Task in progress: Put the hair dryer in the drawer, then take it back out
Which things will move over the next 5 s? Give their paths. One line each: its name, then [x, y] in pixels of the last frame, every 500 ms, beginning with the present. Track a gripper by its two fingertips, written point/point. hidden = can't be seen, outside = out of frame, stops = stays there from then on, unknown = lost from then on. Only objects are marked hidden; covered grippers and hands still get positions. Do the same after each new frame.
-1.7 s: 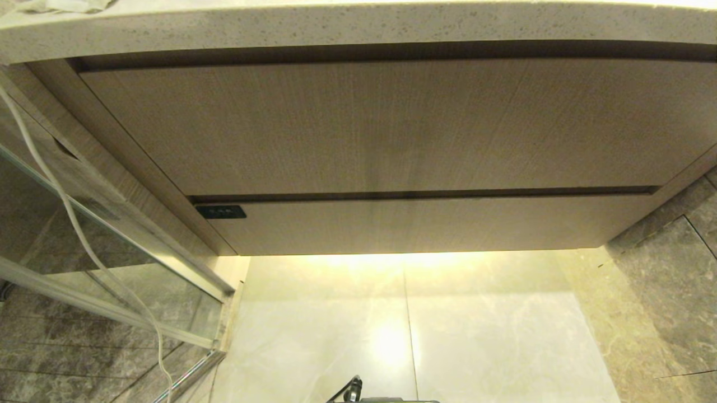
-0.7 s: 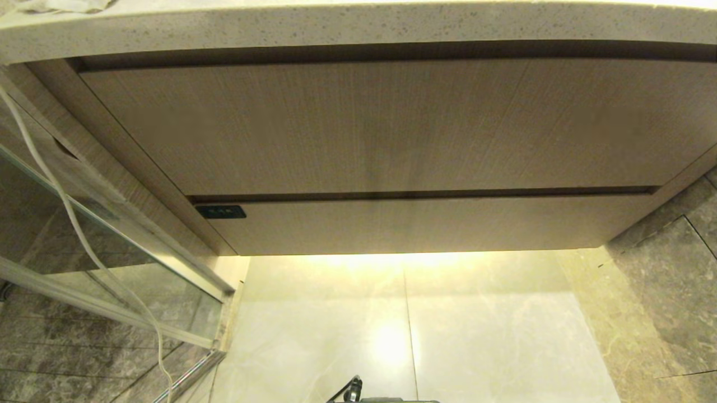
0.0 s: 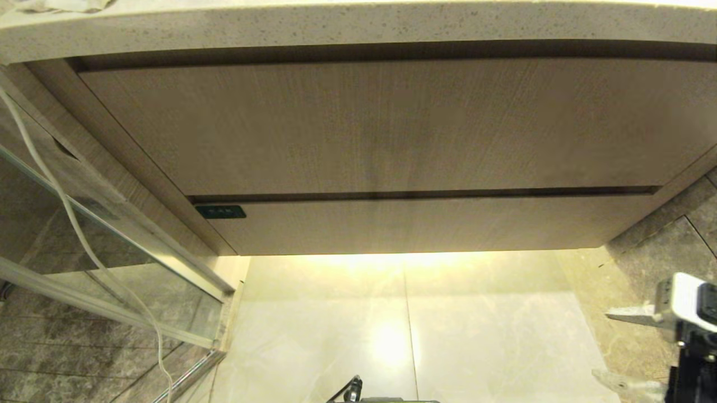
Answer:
wooden drawer: [421, 224] [421, 224] [421, 224] [421, 224] [421, 224] [421, 224] [421, 224] [421, 224] [421, 235] [420, 248] [420, 252]
robot's right gripper: [590, 376]/[601, 316] [532, 321]/[537, 259] [501, 288]/[509, 231] [480, 267]/[490, 215] [465, 251]/[479, 202] [457, 239]/[473, 194] [452, 237]/[468, 194] [453, 241]/[469, 199] [461, 261]/[474, 217] [472, 277]/[484, 231] [488, 282]/[499, 231]

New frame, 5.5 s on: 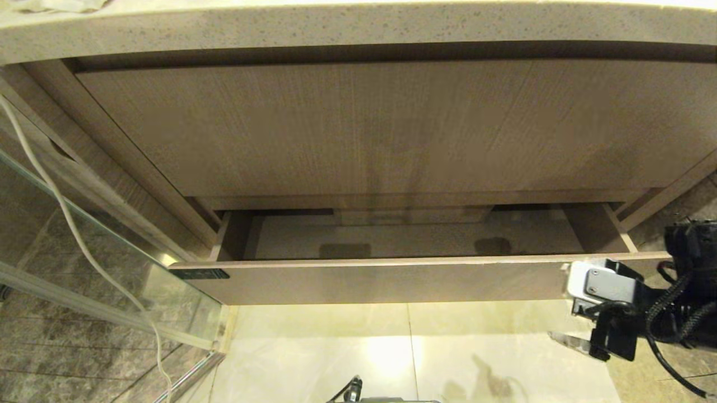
wooden drawer: [420, 251] [420, 255] [422, 265] [423, 275] [424, 284] [425, 293] [426, 298] stops
robot's right gripper: [547, 331]/[559, 267] [585, 332]/[623, 292] [657, 348]/[662, 344] outside outside outside stops

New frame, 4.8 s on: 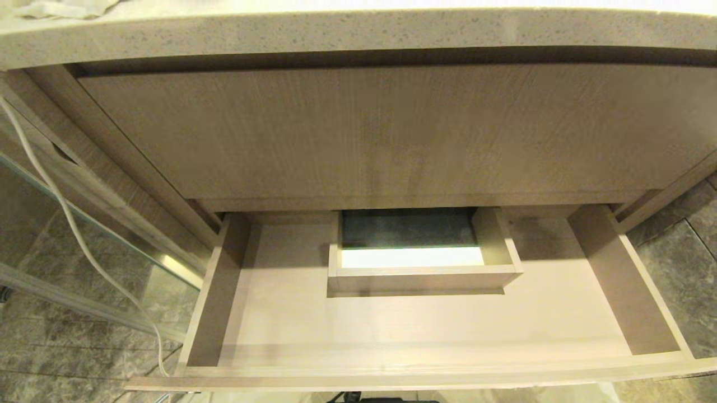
wooden drawer: [426, 299] [422, 304] [419, 313] [416, 321] [414, 325] [413, 329] [412, 335] [415, 355] [419, 377] [421, 388] [421, 392]
white hair dryer: hidden [658, 17] [652, 50] [628, 90] [617, 107] [608, 121] [602, 137] [622, 161] [644, 187] [658, 203] [663, 208]

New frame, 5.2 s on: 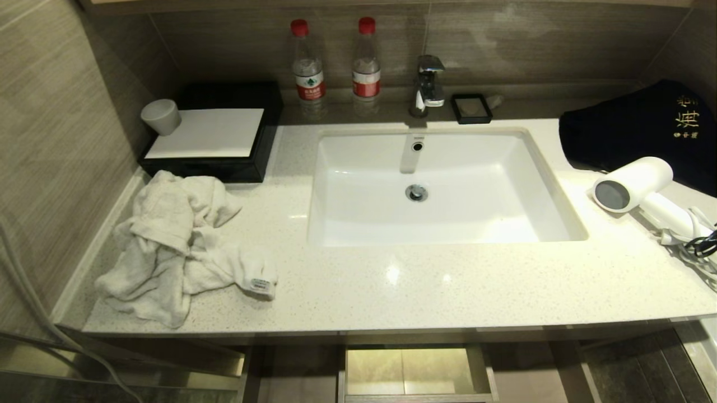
wooden drawer: [421, 392] [421, 392] [421, 392] [421, 392] [421, 392] [421, 392] [421, 392] [421, 392] [421, 392] [419, 378] [416, 361]
white hair dryer: [663, 208] [663, 208] [663, 208] [664, 209] [664, 209] [664, 209] [665, 209] [671, 206] [686, 193] [696, 206] [705, 234]
robot's right gripper: outside outside outside [662, 236]/[687, 223] [650, 218]/[693, 198] [642, 221]/[687, 198] [627, 219]/[669, 196] [632, 210]/[656, 196] [650, 195]/[665, 187] [659, 201]/[678, 192] [682, 246]/[706, 237]

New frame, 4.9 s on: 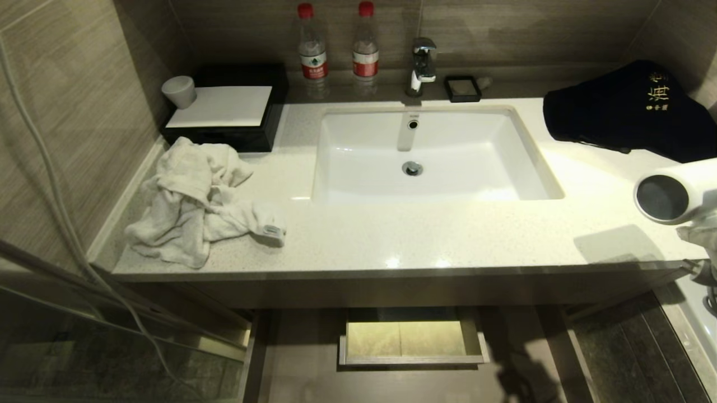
wooden drawer: [417, 367] [415, 344] [410, 322] [409, 311] [412, 307] [415, 302] [418, 296] [422, 290] [423, 291] [424, 296] [425, 297]
white hair dryer: [704, 216] [708, 282] [710, 322] [711, 337] [711, 352] [710, 368] [708, 374] [708, 375] [705, 350] [692, 305] [656, 279]
robot's right gripper: [673, 226]/[695, 218] [709, 306]/outside outside outside outside outside outside [715, 402]/outside [708, 389]/outside [668, 298]/[692, 290] [616, 269]/[635, 264]

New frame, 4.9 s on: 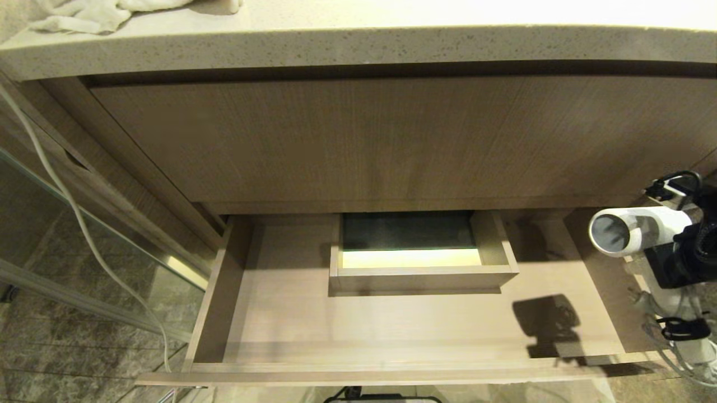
white hair dryer: [663, 274] [637, 292] [615, 283] [593, 275] [580, 269] [566, 268] [559, 273] stops
robot's right gripper: [623, 265]/[643, 259] [604, 283]/[621, 278] [586, 271]/[601, 265] [571, 264]/[585, 258] [563, 265]/[575, 259] [553, 256]/[563, 249] [545, 256]/[568, 242] [556, 253]/[587, 235] [586, 244]/[602, 236] [664, 353]/[665, 352] outside

